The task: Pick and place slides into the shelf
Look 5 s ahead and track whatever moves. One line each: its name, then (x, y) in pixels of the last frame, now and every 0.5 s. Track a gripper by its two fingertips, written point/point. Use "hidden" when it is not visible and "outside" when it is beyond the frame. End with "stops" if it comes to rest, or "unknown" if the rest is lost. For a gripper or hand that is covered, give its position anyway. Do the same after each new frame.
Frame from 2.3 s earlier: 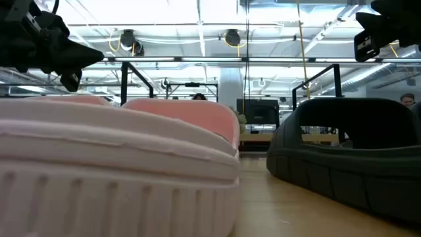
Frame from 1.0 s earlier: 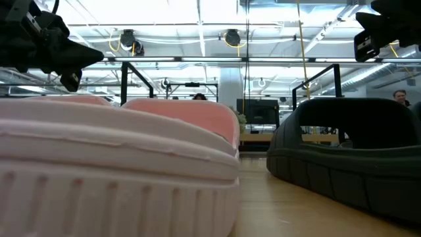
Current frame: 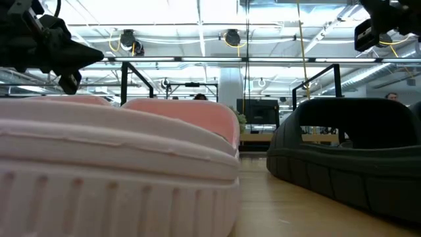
robot's left gripper: (105, 58)/(104, 56) (93, 23)/(91, 20) outside outside outside outside outside outside outside outside outside
robot's right gripper: outside/(360, 1) outside outside outside outside outside outside outside outside outside outside

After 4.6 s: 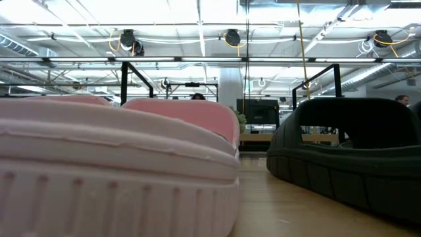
robot's left gripper: outside outside outside (51, 56)/(24, 29) (53, 61)/(25, 40) (34, 73)/(9, 59) (31, 103)/(9, 95) (41, 104)/(27, 100) (84, 15)/(78, 6) outside outside

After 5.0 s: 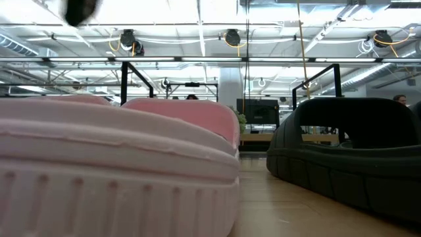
robot's left gripper: outside outside outside outside outside outside (25, 33)/(25, 33) (40, 42)/(40, 42) (20, 50)/(17, 51) (38, 57)/(32, 61) (57, 66)/(52, 73)

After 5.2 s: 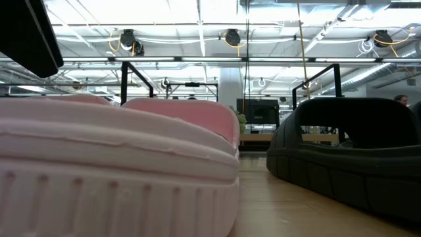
pink slide sandal: (49, 145) (49, 145) (52, 143) (55, 141) (55, 132) (53, 105) (63, 93) (111, 47) (156, 34) (174, 49) (169, 75)
pink slide sandal: (120, 168) (120, 168) (119, 168) (119, 168) (124, 168) (141, 165) (139, 168) (133, 169) stops
robot's left gripper: (63, 66)/(57, 75) (61, 97)/(57, 115) (83, 100)/(83, 115) (82, 108)/(82, 109) (79, 100)/(79, 101) (77, 92)/(77, 92) (82, 90)/(82, 90) (120, 8)/(120, 8) (176, 20)/(176, 20) (182, 50)/(182, 50) (174, 71)/(174, 71)

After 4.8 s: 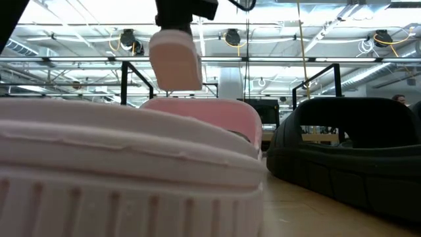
pink slide sandal: (175, 61) (161, 95) (161, 111) hidden hidden hidden hidden hidden hidden hidden hidden
robot's left gripper: (181, 60)/(181, 60) (170, 82)/(170, 82) (173, 96)/(173, 96) (164, 107)/(164, 107) (161, 109)/(160, 112) (163, 106)/(161, 112) (160, 98)/(157, 106) (161, 96)/(158, 104) (165, 94)/(163, 103) (166, 96)/(164, 104) (164, 103)/(164, 104)

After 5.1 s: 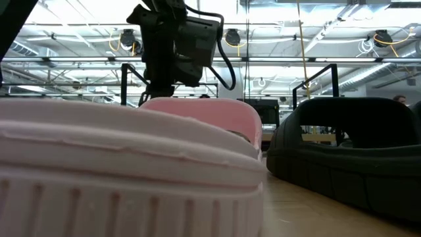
pink slide sandal: (132, 168) (132, 168) (132, 168) (132, 168) (132, 168) (132, 168) (132, 168) (132, 168) (132, 168) (132, 168) (144, 169)
robot's left gripper: (164, 102)/(164, 103) (168, 97)/(168, 98) (184, 67)/(184, 67) outside (201, 40)/(202, 31) (211, 27)/(217, 1) (214, 81)/(215, 85) (207, 96)/(206, 103) (208, 96)/(209, 104) (208, 97)/(208, 104) (211, 101)/(213, 111)

